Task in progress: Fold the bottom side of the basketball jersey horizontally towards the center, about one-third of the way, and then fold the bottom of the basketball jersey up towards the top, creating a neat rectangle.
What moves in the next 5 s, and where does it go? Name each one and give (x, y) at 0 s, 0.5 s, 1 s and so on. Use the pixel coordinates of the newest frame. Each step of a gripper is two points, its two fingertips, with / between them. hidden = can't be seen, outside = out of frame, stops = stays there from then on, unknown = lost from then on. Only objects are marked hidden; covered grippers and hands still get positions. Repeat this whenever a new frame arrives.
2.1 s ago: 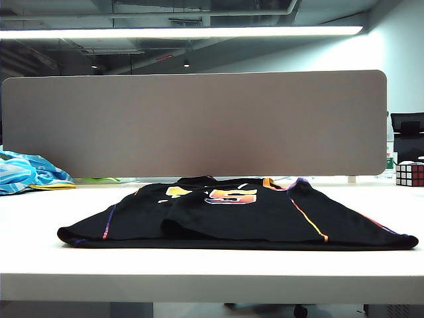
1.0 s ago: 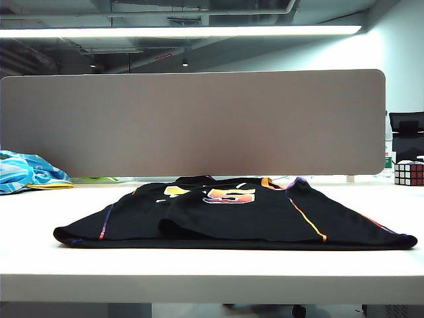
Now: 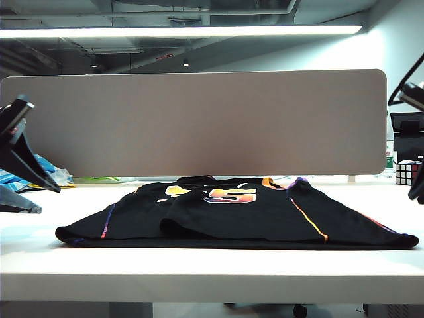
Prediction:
black basketball jersey: (235, 215) (235, 215) (235, 215) (235, 215) (235, 215) (236, 215) (234, 222) (227, 214) (219, 196) (220, 173) (225, 190)
robot's left gripper: (43, 212)/(61, 193) (36, 237)/(69, 194) (55, 239)/(88, 199) (72, 244)/(105, 205) (79, 249)/(109, 210) (91, 236)/(102, 220) (91, 229)/(93, 225) (41, 185)/(45, 180) outside outside (96, 121)/(99, 118)
robot's right gripper: (407, 192)/(419, 197) (394, 226)/outside (377, 224)/(408, 243) (377, 224)/(408, 243) (374, 224)/(405, 245) (391, 239)/(399, 245) (398, 247)/(402, 249) outside outside outside (362, 102)/(365, 105)

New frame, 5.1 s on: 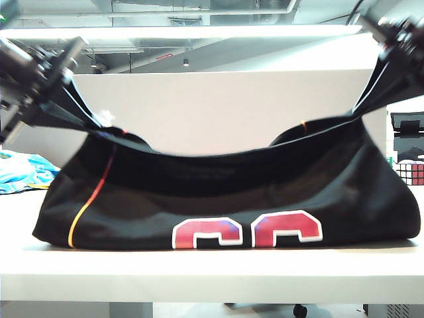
black basketball jersey: (227, 195) (229, 201) (231, 216) (231, 216) (231, 216) (231, 216) (231, 216) (231, 216) (231, 216) (225, 206) (219, 189)
robot's left gripper: (102, 131)/(104, 128) (91, 161)/(99, 156) (59, 161)/(82, 147) (16, 200)/(56, 176) (26, 207)/(64, 181) (42, 242)/(81, 213) (54, 241)/(91, 212) (65, 242)/(102, 212) (66, 242)/(100, 213) (81, 231)/(85, 228) (25, 175)/(29, 171)
robot's right gripper: (356, 110)/(359, 112) (346, 142)/(356, 147) (343, 127)/(373, 143) (377, 151)/(416, 167) (388, 186)/outside (378, 192)/outside (360, 208)/(405, 237) (356, 211)/(401, 242) (371, 218)/(405, 238) (381, 223)/(384, 225) (410, 135)/(413, 137)

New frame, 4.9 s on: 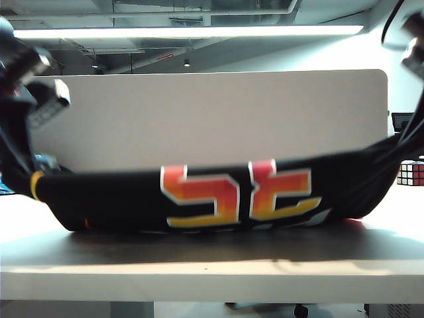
black basketball jersey: (219, 193) (223, 167) (230, 192) (221, 199) (213, 212) stops
robot's left gripper: (37, 192)/(41, 189) (31, 112)/(35, 108) (106, 144)/(109, 141) (108, 168)/(111, 166) (87, 163)/(107, 153) (58, 86)/(61, 84) (22, 86)/(25, 85) (0, 115)/(3, 113) outside outside outside
robot's right gripper: (398, 152)/(401, 154) outside (345, 118)/(347, 120) (330, 141)/(335, 145) (335, 120)/(369, 142) (394, 72)/(396, 73) outside outside outside outside outside

